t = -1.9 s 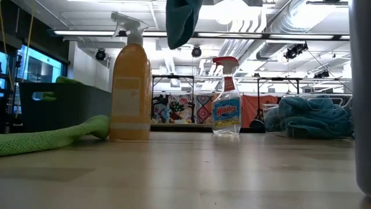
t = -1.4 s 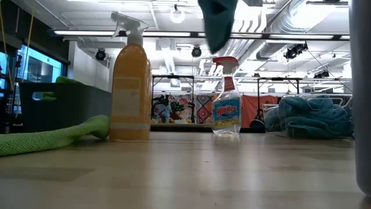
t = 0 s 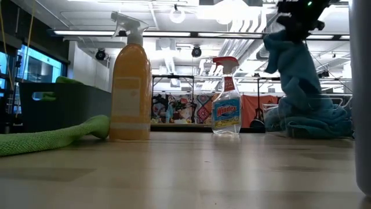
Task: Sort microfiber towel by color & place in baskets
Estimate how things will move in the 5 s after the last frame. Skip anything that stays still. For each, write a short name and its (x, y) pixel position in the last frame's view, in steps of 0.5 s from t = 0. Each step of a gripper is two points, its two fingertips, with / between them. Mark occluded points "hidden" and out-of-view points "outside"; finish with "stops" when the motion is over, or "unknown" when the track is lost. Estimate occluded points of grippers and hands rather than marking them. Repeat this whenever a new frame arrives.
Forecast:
blue microfiber towel: (299, 78) (301, 88) (304, 98) (306, 109) (303, 101) (303, 101) (303, 102) stops
robot's right gripper: (284, 50)/(284, 50) (286, 79)/(286, 79) (301, 116)/(302, 116) (298, 121)/(304, 121) (293, 104)/(303, 104) (279, 80)/(289, 80) (292, 91)/(293, 91) (291, 115)/(291, 115) (281, 91)/(281, 91) (263, 51)/(265, 52) (304, 33)/(308, 44)

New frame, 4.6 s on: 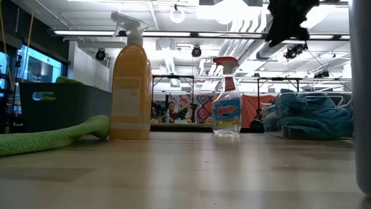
folded blue microfiber towel: hidden hidden hidden hidden hidden (349, 121) (308, 84) (268, 46) (245, 31) (222, 15) (209, 6)
robot's right gripper: (266, 43)/(269, 46) (320, 37)/(322, 47) outside outside outside outside outside (278, 8)/(278, 8) outside outside outside

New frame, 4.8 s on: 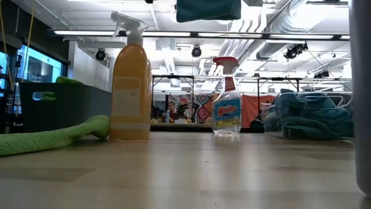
blue microfiber towel: (305, 104) (305, 104) (305, 104) (305, 104) (305, 105) (306, 108) (307, 110) (311, 113) stops
folded blue microfiber towel: (209, 6) (209, 6) (223, 10) (264, 48) (298, 81) (301, 94) (303, 105) (307, 108) (306, 104) (304, 95) (306, 99)
robot's right gripper: outside outside outside (278, 28)/(278, 28) (290, 56)/(290, 56) (287, 98)/(287, 98) (291, 118)/(291, 118) (293, 122)/(296, 123) (288, 102)/(296, 105) (287, 79)/(293, 81) (299, 97)/(307, 95)

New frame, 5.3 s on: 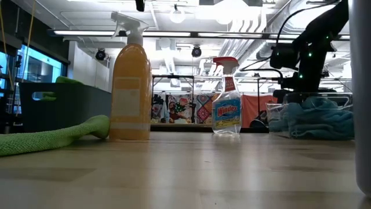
folded blue microfiber towel: (309, 107) (304, 100) stops
robot's right gripper: (295, 121)/(304, 120) (271, 99)/(279, 100) (279, 88)/(286, 87) (285, 112)/(294, 112) (276, 92)/(285, 93) (244, 54)/(249, 60) outside outside outside outside outside

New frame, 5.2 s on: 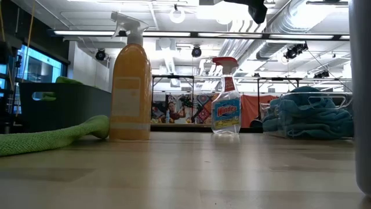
green microfiber towel: (46, 138) (43, 138) (35, 137) (89, 83) (143, 30) (140, 23) (111, 42) (101, 50) (91, 58) (87, 66) (84, 75)
robot's left gripper: outside outside outside outside outside outside outside (83, 10)/(83, 10) (81, 39)/(81, 39) (85, 38)/(85, 38) (90, 48)/(90, 48)
robot's right gripper: outside outside/(226, 5) outside/(230, 13) outside/(231, 14) outside/(231, 14) (233, 1)/(232, 15) (230, 8)/(231, 20) (221, 24)/(225, 35) (216, 34)/(221, 44) (216, 34)/(221, 44) (223, 43)/(226, 50)

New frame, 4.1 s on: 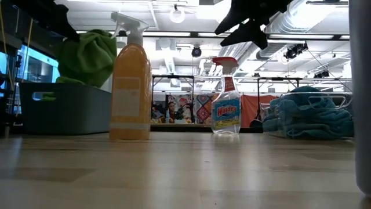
green microfiber towel: (89, 60) (86, 68) (84, 76) (81, 85) (80, 98) (80, 102) (81, 105) (81, 105) (82, 100) (83, 93) (83, 93)
robot's left gripper: (81, 39)/(81, 39) (89, 37)/(89, 37) (85, 53)/(85, 53) (80, 78)/(80, 78) (82, 101)/(82, 101) (79, 119)/(79, 119) (82, 120)/(81, 120) (84, 118)/(80, 120) (85, 111)/(81, 113) (92, 92)/(88, 93) (102, 64)/(103, 65)
robot's right gripper: (216, 34)/(221, 44) (216, 35)/(221, 44) (224, 45)/(227, 51) stops

